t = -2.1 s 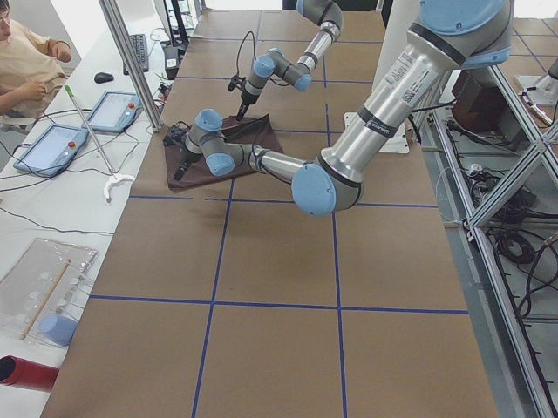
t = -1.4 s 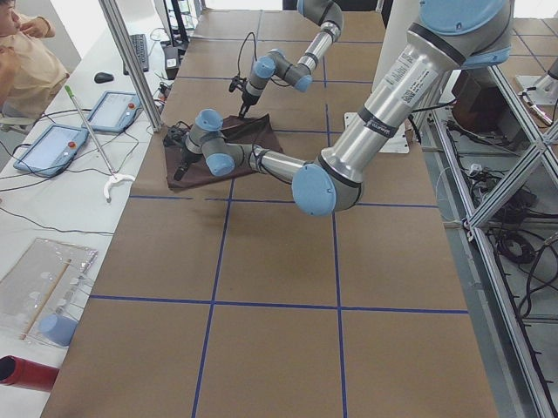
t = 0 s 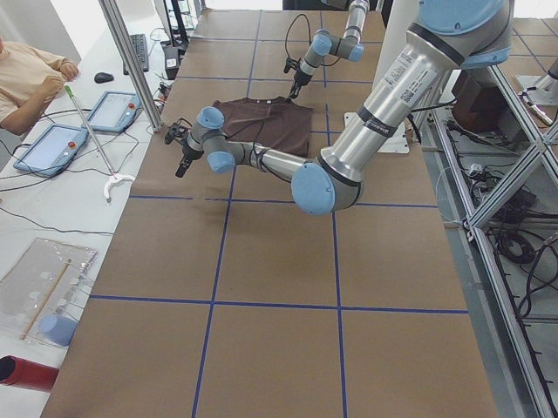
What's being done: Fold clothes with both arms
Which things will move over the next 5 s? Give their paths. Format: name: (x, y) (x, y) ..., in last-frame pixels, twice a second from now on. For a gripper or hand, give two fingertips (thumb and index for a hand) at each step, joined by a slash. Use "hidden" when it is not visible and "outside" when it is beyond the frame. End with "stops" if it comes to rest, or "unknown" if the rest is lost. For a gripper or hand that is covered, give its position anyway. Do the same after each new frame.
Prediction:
green-handled reacher stick: (97, 143) (97, 143) (97, 143) (95, 141) (91, 137) (89, 136) (88, 136) hidden (27, 32) (29, 29) (32, 23)
human hand on the left: (63, 80)/(65, 85) (64, 85)/(67, 90) (62, 92)/(67, 98) (60, 94)/(66, 99) (59, 89)/(66, 94) (57, 89)/(64, 94) (55, 89)/(63, 94) (55, 85)/(61, 89) (45, 73)/(51, 78) (36, 63)/(41, 68) (30, 58)/(35, 61)
human hand on the right: (66, 76)/(71, 79) (65, 75)/(71, 78) (64, 74)/(69, 78) (63, 74)/(68, 77) (64, 74)/(69, 77) (63, 74)/(68, 77) (63, 74)/(68, 77) (63, 74)/(67, 77) (49, 63)/(48, 61) (37, 52)/(32, 47) (32, 46)/(26, 40)
robot's left gripper: (178, 176)/(187, 160) (180, 172)/(189, 156) (194, 165)/(202, 149) (239, 154)/(242, 135) (293, 151)/(290, 139) (309, 154)/(305, 143) (309, 152)/(305, 142) (308, 150)/(305, 144) (307, 144)/(307, 143) (307, 139)/(307, 139) (307, 138)/(307, 138)
robot's right gripper: (287, 102)/(287, 102) (288, 101)/(288, 101) (286, 100)/(286, 98) (291, 89)/(292, 83) (291, 84)/(294, 80) (291, 84)/(294, 80) (291, 84)/(294, 80) (290, 85)/(294, 81) (289, 89)/(294, 85) (297, 98)/(303, 93) (301, 106)/(307, 100)

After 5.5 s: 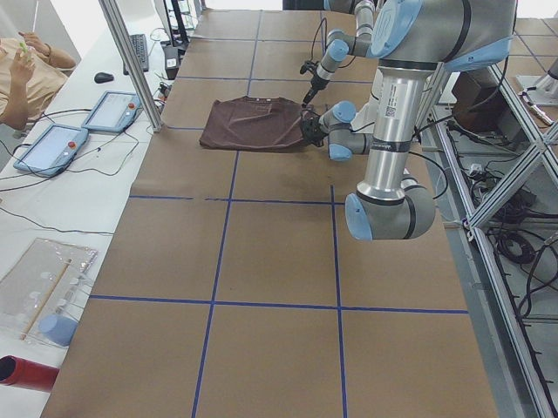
dark brown T-shirt: (257, 125) (257, 125) (257, 125) (257, 125) (260, 125) (270, 124) (280, 123) (277, 124) (270, 127) (266, 128) (266, 128)
human hand on the left: (24, 52)/(30, 55) (18, 53)/(23, 56) (12, 54)/(17, 56) stops
robot's left gripper: (307, 138)/(307, 138) (307, 139)/(307, 138) (307, 139)/(307, 138) (307, 139)/(307, 138) (307, 137)/(306, 136) (313, 115)/(313, 114) (320, 103)/(320, 103) (284, 113)/(284, 112) (252, 131)/(252, 130) (242, 140)/(242, 139) (240, 146)/(239, 141)
robot's right gripper: (303, 107)/(307, 102) (303, 109)/(308, 104) (302, 111)/(306, 106) (303, 110)/(304, 109) (302, 108)/(302, 107) (310, 90)/(310, 89) (314, 80)/(315, 80) (286, 86)/(287, 85) (263, 100)/(263, 99) (254, 107)/(254, 107) (251, 109)/(254, 106)

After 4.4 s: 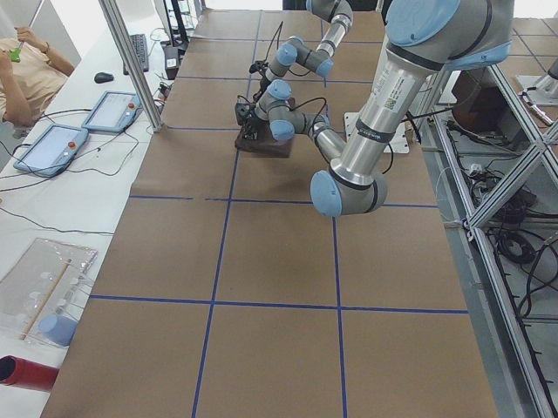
robot's left gripper: (244, 138)/(243, 137) (241, 145)/(241, 143) (236, 151)/(238, 136) (236, 153)/(238, 136) (236, 153)/(238, 136) (236, 153)/(238, 136) (239, 150)/(241, 133) (253, 144)/(252, 133) (251, 139)/(248, 130) (243, 139)/(240, 130) (236, 141)/(233, 131)
robot's right gripper: (255, 106)/(255, 106) (253, 108)/(254, 107) (251, 114)/(257, 106) (259, 123)/(262, 111) (257, 125)/(259, 112) (235, 114)/(239, 101) (219, 100)/(224, 88) (220, 97)/(225, 87) stops

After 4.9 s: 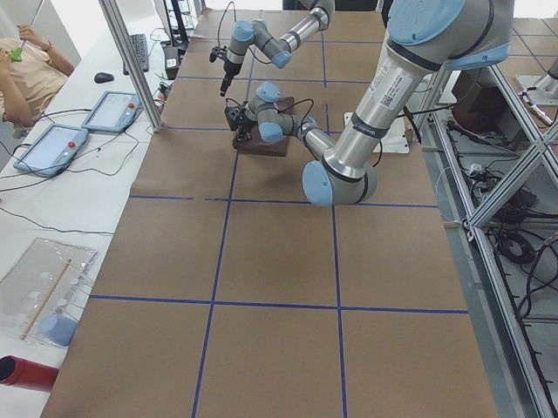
dark brown T-shirt: (264, 127) (264, 127) (264, 127) (261, 130) (253, 136) (249, 138) stops
robot's left gripper: (236, 140)/(233, 131) (239, 143)/(236, 134) (241, 143)/(238, 134) (236, 141)/(236, 141) (221, 147)/(221, 147) (214, 149)/(214, 149) (223, 150)/(223, 134) (230, 158)/(231, 142) (218, 166)/(220, 150) (203, 171)/(205, 155) (204, 155)/(210, 138)
robot's right gripper: (222, 97)/(227, 87) (223, 97)/(228, 87) (223, 97)/(228, 87) (223, 97)/(228, 87) (223, 97)/(228, 87) (223, 97)/(228, 87) (223, 97)/(228, 87) (223, 97)/(228, 87) (223, 97)/(228, 87) (223, 96)/(228, 86) (224, 75)/(227, 66)

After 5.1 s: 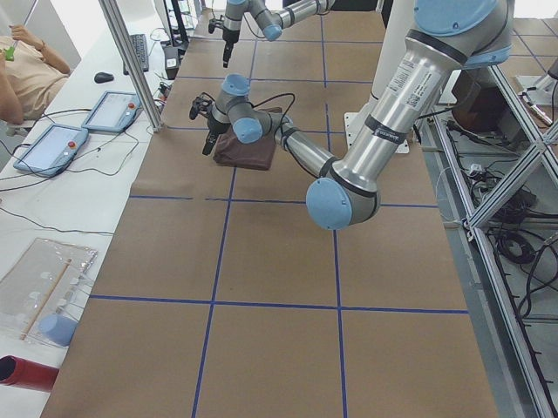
robot's left gripper: (205, 154)/(211, 138) (207, 174)/(220, 157) (213, 238)/(225, 216) (234, 307)/(243, 276) (257, 329)/(264, 296) (252, 312)/(258, 280) (245, 310)/(252, 278) stops
robot's right gripper: (225, 69)/(228, 60) (239, 20)/(239, 11) (267, 16)/(267, 7) (280, 16)/(280, 9) (282, 16)/(283, 8) (281, 13)/(282, 6) (280, 13)/(281, 6) (282, 12)/(282, 5) stops

